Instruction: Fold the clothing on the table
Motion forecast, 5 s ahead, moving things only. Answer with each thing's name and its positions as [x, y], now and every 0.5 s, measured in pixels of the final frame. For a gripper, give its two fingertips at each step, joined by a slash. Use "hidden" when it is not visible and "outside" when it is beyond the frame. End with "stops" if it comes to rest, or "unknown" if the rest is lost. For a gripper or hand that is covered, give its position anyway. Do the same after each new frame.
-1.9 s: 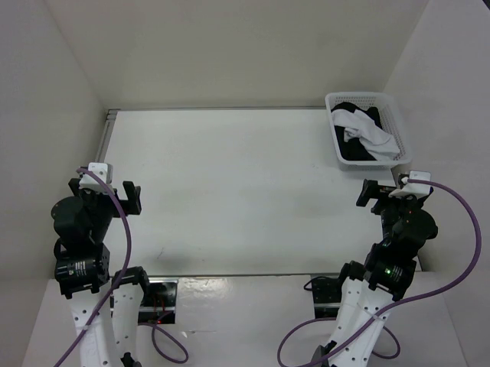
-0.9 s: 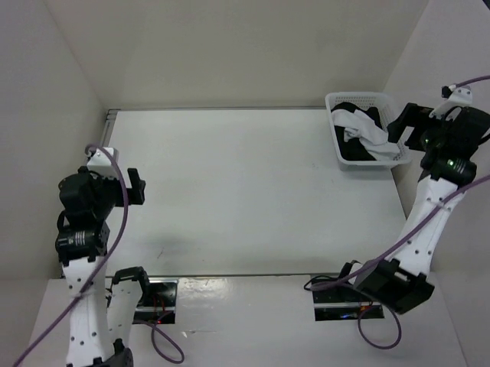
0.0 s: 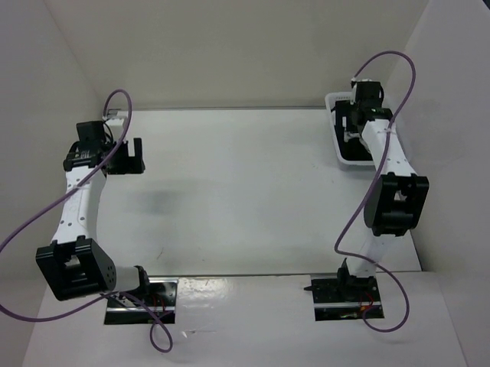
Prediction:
white cloth garment: [366, 134] [366, 134] [366, 134] [365, 128] [303, 119] [249, 157] [228, 193] stops
robot's left gripper: [117, 167]/[144, 167] [124, 178]/[149, 177] [122, 177]/[148, 176] [122, 178]/[147, 177] [120, 175]/[146, 176] [121, 181]/[147, 183] [145, 183]/[168, 193] [136, 180]/[160, 186] [119, 183]/[144, 183] [117, 187]/[142, 186] [118, 188]/[143, 187]
robot's right gripper: [342, 129]/[367, 128] [348, 137]/[370, 136] [355, 136]/[370, 135] [361, 125]/[361, 125] [312, 70]/[312, 70] [278, 153]/[297, 145] [254, 181]/[269, 160] [258, 210]/[266, 192] [256, 211]/[261, 197] [256, 211]/[260, 202] [259, 205]/[259, 205]

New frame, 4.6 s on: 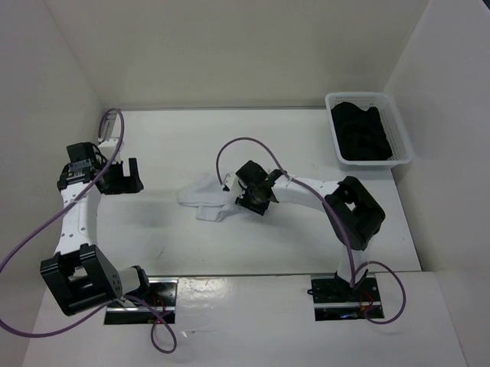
white cloth garment: [228, 193] [229, 189] [231, 186] [237, 167] [247, 161] [247, 161] [246, 162] [231, 178] [227, 185] stops
robot's left gripper: [117, 187]/[142, 186] [118, 188]/[143, 187] [120, 187]/[144, 186] [125, 186]/[148, 187] [136, 189]/[157, 191] [121, 183]/[145, 185] [117, 185]/[142, 186] [116, 185]/[142, 186] [131, 186]/[154, 188] [180, 191]/[198, 200] [187, 197]/[205, 205]
robot's right gripper: [257, 211]/[260, 202] [259, 205]/[259, 205] [243, 175]/[243, 175] [257, 119]/[257, 119] [267, 130]/[287, 122] [236, 178]/[254, 164] [234, 186]/[252, 173] [209, 206]/[226, 190] [204, 190]/[223, 174] [270, 126]/[293, 121] [265, 137]/[287, 131]

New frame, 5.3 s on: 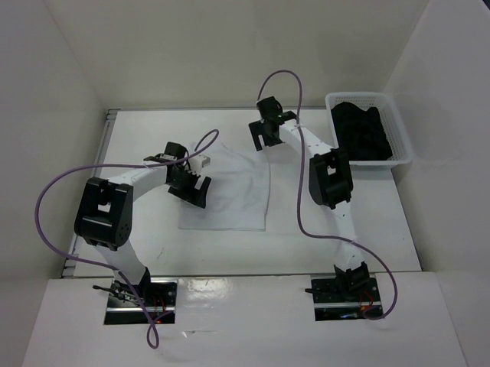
robot's left gripper: [187, 198]/[205, 206] [187, 198]/[205, 206] [187, 198]/[205, 206] [188, 198]/[205, 206] [158, 148]/[179, 153] [174, 150]/[185, 151] [182, 151]/[190, 152] [183, 143]/[191, 144] [184, 144]/[192, 145] [188, 145]/[193, 146] [193, 147]/[193, 147]
robot's right gripper: [261, 148]/[282, 141] [258, 157]/[278, 148] [267, 153]/[286, 144] [270, 141]/[290, 132] [269, 119]/[289, 111] [277, 146]/[288, 142] [277, 147]/[286, 143] [277, 147]/[286, 143] [278, 147]/[287, 143] [279, 146]/[287, 143] [276, 149]/[284, 146]

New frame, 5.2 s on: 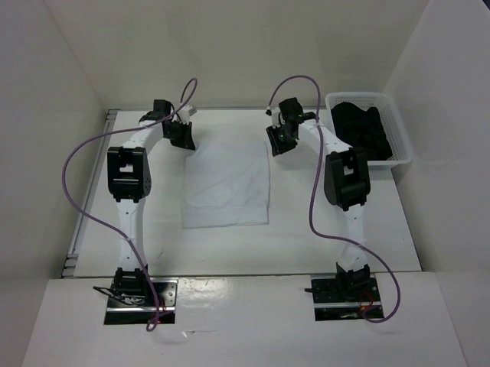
white cloth garment: [226, 184] [226, 184] [227, 184] [227, 184] [227, 184] [227, 188] [235, 188] [238, 180] [239, 176] [239, 180] [240, 187]
robot's left gripper: [195, 149]/[195, 149] [197, 152]/[197, 152] [197, 152]/[197, 152] [197, 152]/[197, 152] [197, 153]/[197, 153] [196, 155]/[196, 155] [192, 154]/[192, 154] [194, 140]/[194, 140] [193, 136]/[193, 136] [191, 151]/[191, 151] [192, 170]/[192, 170]
robot's right gripper: [274, 155]/[280, 153] [266, 142]/[271, 140] [262, 142]/[267, 140] [262, 144]/[266, 143] [260, 144]/[263, 143] [263, 147]/[263, 147] [267, 138]/[267, 138] [270, 130]/[270, 130] [277, 127]/[277, 127] [283, 138]/[283, 138] [281, 152]/[281, 152]

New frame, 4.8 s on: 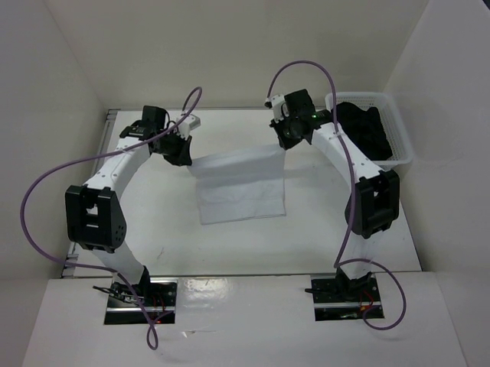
white cloth garment: [240, 184] [240, 192] [240, 198] [239, 200] [239, 202] [242, 203] [242, 203] [242, 203] [242, 203] [240, 200] [235, 189]
robot's left gripper: [191, 163]/[191, 163] [194, 179]/[194, 179] [194, 187]/[194, 187] [193, 190]/[193, 190] [191, 197]/[195, 200] [191, 199]/[196, 202] [187, 194]/[198, 202] [149, 181]/[171, 184] [112, 184]/[138, 181] stops
robot's right gripper: [282, 144]/[282, 144] [282, 164]/[282, 164] [280, 174]/[280, 174] [279, 180]/[279, 180] [279, 191]/[279, 191] [283, 200]/[286, 195] [276, 210]/[287, 192] [254, 207]/[272, 195] [235, 207]/[256, 196] [236, 203]/[258, 195] [231, 191]/[252, 182]

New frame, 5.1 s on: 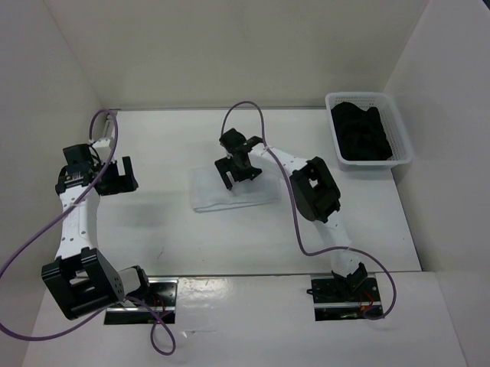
robot's left gripper: [111, 188]/[137, 184] [112, 188]/[137, 184] [130, 182]/[154, 183] [170, 178]/[187, 180] [185, 169]/[193, 170] [190, 171]/[193, 172] [191, 173]/[191, 173] stops
robot's right gripper: [231, 188]/[251, 179] [230, 184]/[247, 171] [227, 173]/[243, 159] [276, 166]/[297, 155] [283, 167]/[304, 158] [283, 168]/[304, 158] [276, 175]/[295, 169] [274, 180]/[288, 177] [271, 172]/[281, 170] [271, 171]/[277, 170] [271, 171]/[276, 170]

